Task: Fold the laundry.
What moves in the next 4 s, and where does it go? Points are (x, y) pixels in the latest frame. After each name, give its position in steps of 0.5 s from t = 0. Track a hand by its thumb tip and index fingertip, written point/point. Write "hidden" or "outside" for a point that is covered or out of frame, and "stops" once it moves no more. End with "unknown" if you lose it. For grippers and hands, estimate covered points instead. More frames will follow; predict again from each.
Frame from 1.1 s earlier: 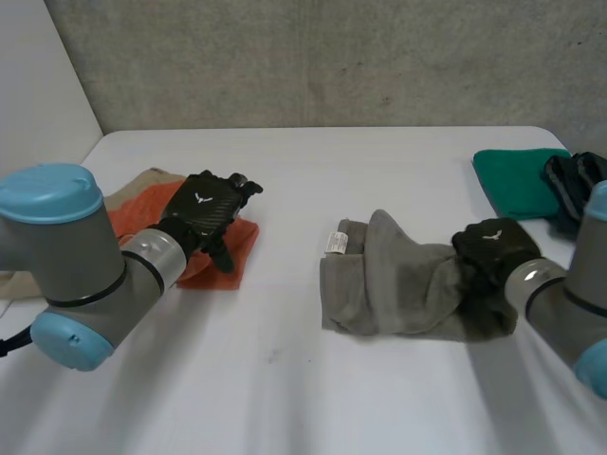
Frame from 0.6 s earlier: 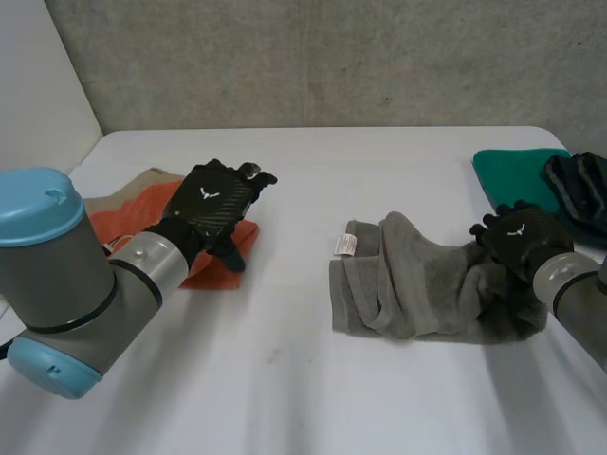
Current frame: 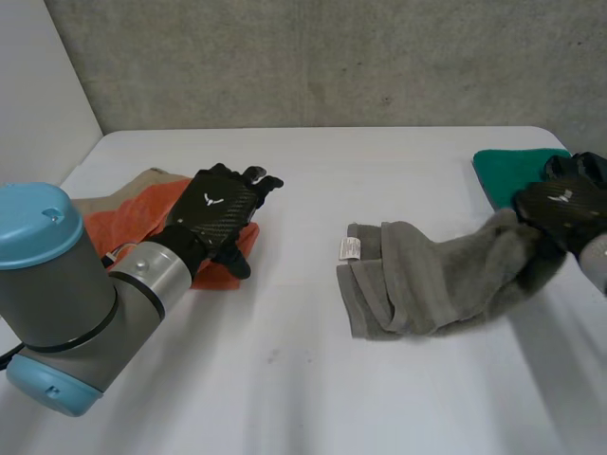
grey towel: (438, 278) (406, 280) (410, 281) (412, 282) (412, 283) (412, 285) (411, 287) (406, 283) (398, 279)
left robot hand: (245, 275)/(282, 184) (289, 249)/(327, 151) (347, 252)/(377, 151) (333, 237)/(360, 131) (326, 246)/(351, 144) (352, 293)/(373, 203) (377, 321)/(404, 235) (401, 269)/(470, 158) (414, 290)/(499, 164)
right robot hand: (533, 258)/(518, 218) (422, 247)/(396, 167) (440, 265)/(406, 178) (432, 280)/(394, 193) (429, 286)/(392, 199) (440, 302)/(402, 223) (450, 318)/(412, 243) (458, 332)/(419, 251) (443, 332)/(412, 248)

